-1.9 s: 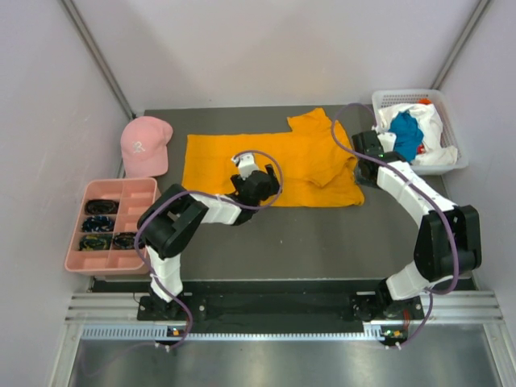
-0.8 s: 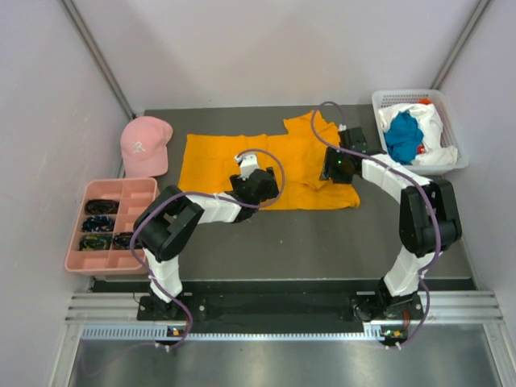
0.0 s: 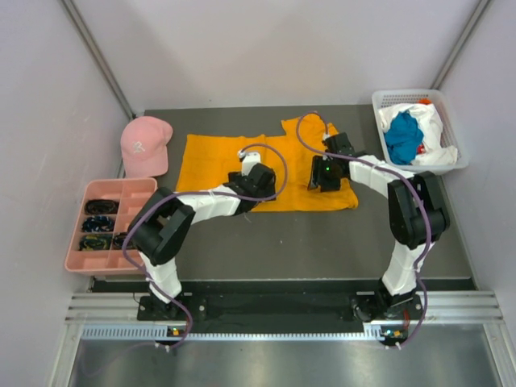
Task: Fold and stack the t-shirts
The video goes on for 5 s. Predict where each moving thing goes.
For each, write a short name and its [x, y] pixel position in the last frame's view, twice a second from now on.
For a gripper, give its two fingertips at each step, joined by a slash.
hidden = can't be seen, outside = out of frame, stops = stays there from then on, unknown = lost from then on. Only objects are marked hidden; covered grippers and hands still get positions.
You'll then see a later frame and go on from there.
robot's left gripper: [242, 193]/[267, 191] [243, 182]/[269, 179] [243, 182]/[269, 179] [241, 187]/[267, 185] [238, 188]/[264, 186] [215, 192]/[240, 186] [208, 203]/[233, 196] [207, 202]/[231, 195] [206, 202]/[230, 194] [204, 201]/[228, 193] [199, 207]/[223, 198]
robot's right gripper: [309, 189]/[320, 190] [308, 191]/[313, 191] [308, 187]/[308, 187] [299, 171]/[305, 171] [305, 163]/[314, 164] [322, 184]/[332, 185] [324, 201]/[334, 202] [335, 206]/[345, 208] [339, 206]/[348, 208] [349, 201]/[359, 204] [359, 201]/[368, 204]

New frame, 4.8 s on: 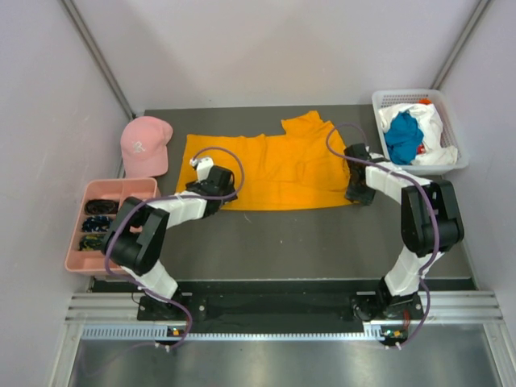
robot's left gripper: [203, 202]/[227, 194] [191, 204]/[216, 194] [189, 202]/[214, 191] [204, 168]/[229, 158] [208, 190]/[231, 181] [203, 208]/[227, 200] [203, 209]/[226, 200] [208, 223]/[232, 212] [204, 225]/[228, 216] [201, 219]/[225, 208] [206, 213]/[229, 201]
robot's right gripper: [356, 201]/[365, 204] [365, 193]/[376, 196] [359, 187]/[371, 190] [339, 152]/[350, 154] [324, 180]/[334, 182] [324, 197]/[334, 198] [327, 201]/[338, 203] [332, 206]/[343, 208] stops

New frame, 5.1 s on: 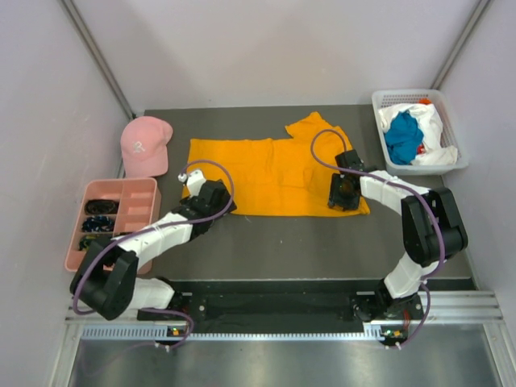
orange t-shirt: [277, 173] [277, 173] [277, 173] [277, 173] [275, 180] [275, 181] [275, 181] [275, 182] [274, 183] [272, 193] [273, 197]
robot's left gripper: [205, 214]/[229, 202] [205, 218]/[228, 207] [208, 209]/[227, 199] [218, 204]/[218, 204] [214, 215]/[214, 215] [214, 215]/[214, 215] [214, 215]/[214, 215] [214, 215]/[214, 215] [214, 216]/[214, 216] [209, 230]/[209, 230] [206, 234]/[210, 232]
robot's right gripper: [332, 207]/[343, 209] [332, 207]/[343, 209] [332, 207]/[343, 209] [332, 207]/[343, 209] [340, 212]/[342, 213] [339, 212]/[343, 213] [335, 213]/[349, 216] [340, 215]/[346, 216] [342, 215]/[342, 215] [344, 229]/[344, 229] [346, 232]/[355, 234]

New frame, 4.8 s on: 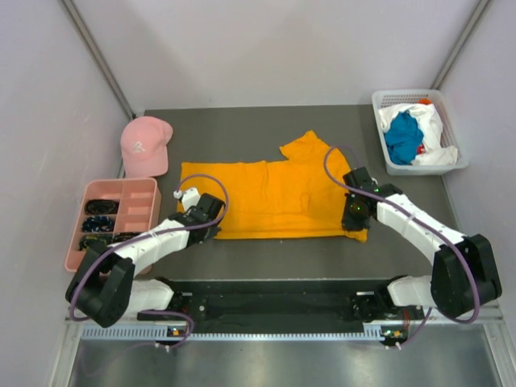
robot's left gripper: [209, 231]/[209, 231] [192, 237]/[213, 226] [186, 227]/[210, 213] [171, 239]/[193, 221] [171, 250]/[190, 231] [173, 244]/[186, 231] [175, 239]/[185, 230] [179, 237]/[179, 237] [173, 231]/[173, 231] [159, 239]/[176, 225] [152, 215]/[174, 195]
robot's right gripper: [347, 228]/[348, 229] [347, 231]/[359, 234] [348, 223]/[360, 226] [343, 221]/[354, 223] [339, 221]/[351, 223] [338, 221]/[350, 223] [337, 225]/[349, 227] stops

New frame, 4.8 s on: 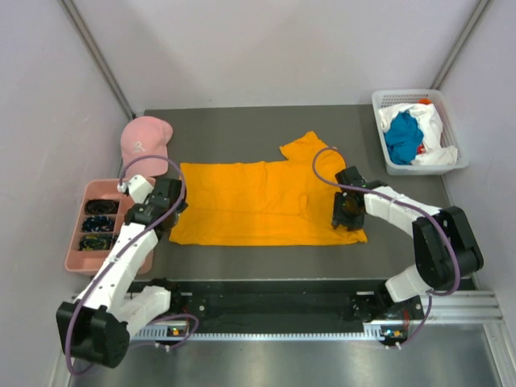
robot's left gripper: [152, 228]/[173, 207] [174, 189]/[196, 173] [190, 177]/[211, 162] [193, 179]/[214, 165] [195, 182]/[216, 168] [196, 184]/[217, 170] [196, 184]/[217, 170] [194, 184]/[215, 170] [179, 171]/[200, 158] [173, 169]/[193, 158] [175, 167]/[191, 158]
robot's right gripper: [336, 227]/[347, 229] [328, 189]/[340, 190] [309, 139]/[325, 141] [308, 132]/[325, 133] [303, 137]/[320, 138] [311, 136]/[322, 138] [309, 138]/[318, 139] [313, 141]/[313, 141] stops

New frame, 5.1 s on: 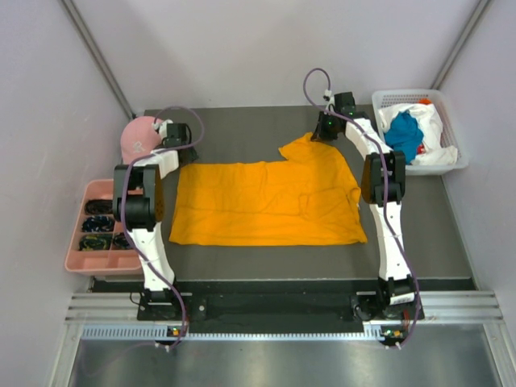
orange t-shirt: [271, 200] [271, 200] [271, 200] [271, 200] [271, 200] [271, 200] [271, 201] [270, 203] [270, 208] [269, 212] [269, 216]
robot's left gripper: [175, 166]/[190, 158] [173, 166]/[183, 160] [175, 165]/[185, 159] [177, 167]/[187, 161] [183, 165]/[183, 165] [184, 165]/[184, 165] [185, 172]/[185, 172] [180, 177]/[180, 177] [171, 181]/[171, 181] [169, 188]/[169, 188] [167, 189]/[167, 189]
robot's right gripper: [311, 141]/[311, 141] [311, 140]/[311, 140] [311, 140]/[311, 140] [311, 140]/[311, 140] [311, 140]/[311, 140] [315, 140]/[315, 140] [324, 134]/[324, 134] [335, 153]/[335, 153] [343, 172]/[343, 172] [349, 176]/[349, 176] [354, 191]/[354, 191]

